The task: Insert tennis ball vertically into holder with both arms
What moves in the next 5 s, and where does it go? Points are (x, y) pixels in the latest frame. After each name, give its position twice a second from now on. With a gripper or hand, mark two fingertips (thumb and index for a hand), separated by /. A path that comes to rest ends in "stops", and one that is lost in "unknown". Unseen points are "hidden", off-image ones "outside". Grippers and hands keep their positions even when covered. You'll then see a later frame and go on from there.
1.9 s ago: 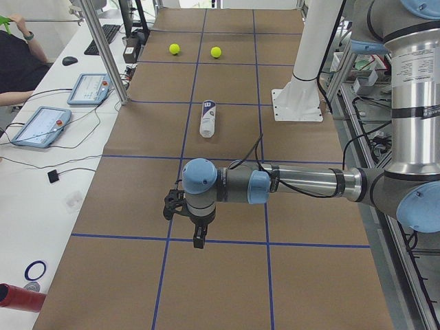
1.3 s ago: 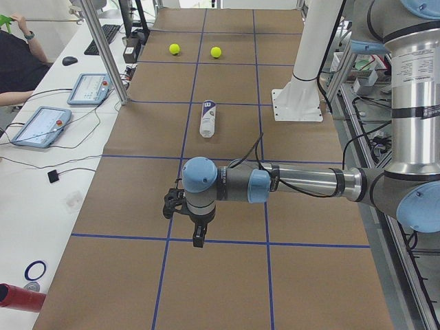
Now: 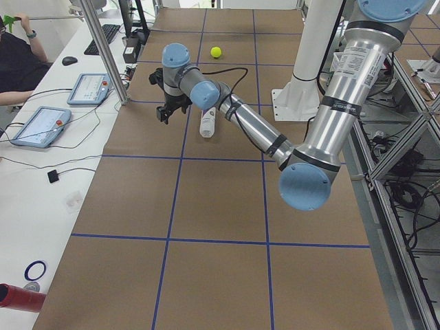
robot's left gripper: (167, 122)/(184, 112) (193, 95)/(210, 90) (200, 94)/(216, 94) (202, 94)/(218, 95) (202, 96)/(218, 98) (202, 98)/(217, 99) (203, 101)/(218, 102) (203, 102)/(218, 103) stops

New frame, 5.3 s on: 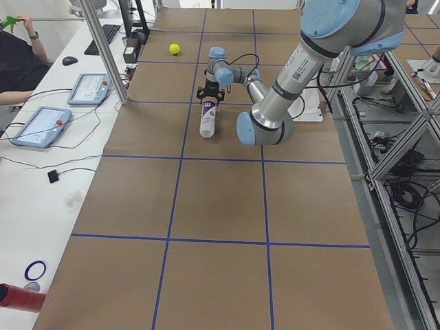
clear tennis ball can: (208, 118) (207, 118) (207, 118) (206, 108) (205, 94) (202, 70) (196, 62) (192, 66) (190, 80) (191, 90) (195, 93)
person's hand: (20, 20)/(16, 17) (20, 20)/(16, 17) (20, 19)/(16, 17) (18, 19)/(13, 17) (14, 19)/(10, 16) (14, 19)/(10, 16) (13, 21)/(9, 18) (12, 23)/(8, 20) (11, 25)/(7, 21) (9, 26)/(6, 23) (8, 27)/(4, 25)
robot's left gripper: (202, 104)/(217, 106) (202, 105)/(216, 107) (202, 106)/(215, 108) (201, 102)/(213, 103) (199, 79)/(211, 80) (193, 50)/(205, 49) (186, 36)/(197, 31) (179, 50)/(190, 43) (178, 67)/(188, 59) (181, 76)/(191, 68) (187, 83)/(197, 75)

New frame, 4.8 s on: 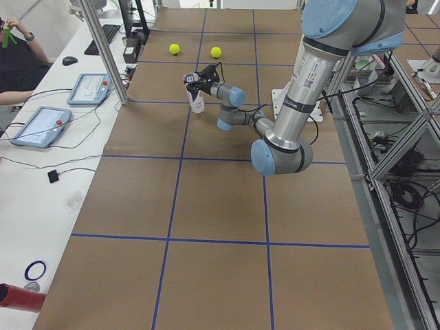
robot's left gripper: (185, 81)/(195, 73) (190, 82)/(200, 75) (191, 82)/(201, 75) (193, 83)/(203, 76) (193, 84)/(203, 76) (193, 83)/(205, 74) (192, 73)/(205, 64) (186, 66)/(200, 57) (176, 70)/(188, 60) (174, 95)/(185, 82) (182, 109)/(191, 95)
robot's right gripper: (212, 8)/(211, 4) (212, 8)/(211, 4) (212, 8)/(211, 4) (212, 8)/(211, 4) (212, 8)/(211, 4) (212, 8)/(211, 4) (212, 8)/(211, 4) (207, 7)/(206, 2) (209, 8)/(208, 3) (206, 16)/(207, 11) (207, 30)/(208, 24)

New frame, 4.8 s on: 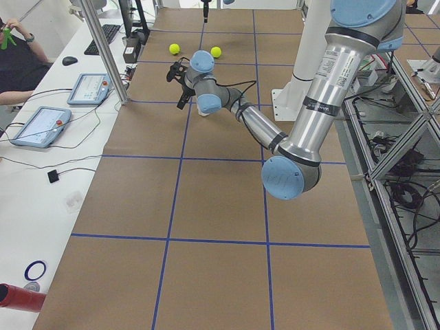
yellow tennis ball: (216, 52) (216, 52) (216, 52) (216, 52) (216, 52) (216, 52) (214, 48) (210, 42) (207, 38) (203, 35) (199, 32)
robot's left gripper: (181, 107)/(190, 93) (180, 107)/(192, 96) (177, 111)/(191, 103) (176, 114)/(191, 105) (176, 115)/(191, 106) (176, 115)/(191, 106) (177, 115)/(191, 107) (188, 112)/(201, 104) (200, 114)/(212, 105) (208, 112)/(220, 103) (208, 107)/(220, 98)
robot's right gripper: (206, 25)/(207, 19) (209, 37)/(210, 31) (211, 43)/(213, 38) (213, 52)/(214, 46) (215, 55)/(215, 48) (215, 56)/(216, 50) (215, 55)/(215, 50) (209, 46)/(210, 42) (204, 39)/(205, 37) (199, 37)/(201, 34) (198, 36)/(200, 33)

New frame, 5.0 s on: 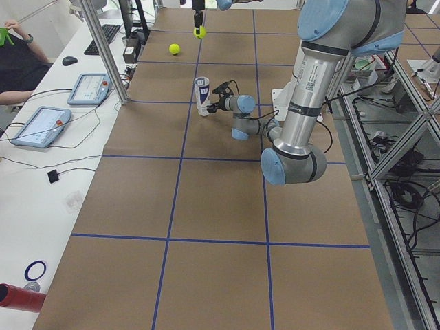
yellow tennis ball: (199, 32) (199, 33) (199, 33) (199, 33) (199, 33) (199, 33) (199, 35) (199, 38) (200, 44) (202, 53) (203, 63)
robot's left gripper: (208, 107)/(220, 99) (204, 106)/(215, 98) (201, 107)/(212, 99) (200, 105)/(211, 97) (197, 104)/(208, 96) stops
robot's right gripper: (198, 36)/(200, 33) (198, 36)/(200, 34) (198, 36)/(200, 34) (198, 36)/(200, 34) (198, 36)/(200, 34) (197, 36)/(199, 34) (197, 37)/(198, 35) (197, 41)/(199, 39) (198, 43)/(201, 42) (204, 57)/(207, 56) (199, 66)/(202, 64)

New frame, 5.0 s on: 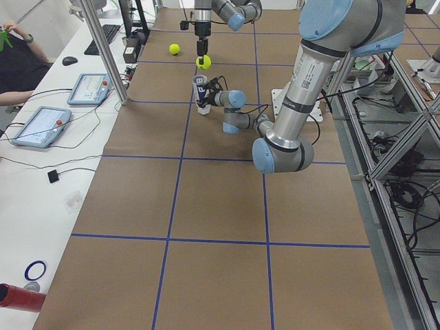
yellow tennis ball: (203, 63) (201, 66) (198, 70) (197, 72) (197, 72) hidden hidden hidden hidden hidden hidden
robot's right gripper: (199, 66)/(202, 64) (191, 72)/(194, 69) (193, 74)/(195, 72) (193, 75)/(196, 72) (193, 75)/(196, 72) (193, 74)/(197, 70) (191, 71)/(195, 67) (182, 59)/(183, 53) (177, 48)/(176, 40) (174, 44)/(171, 36) (174, 46)/(171, 38)

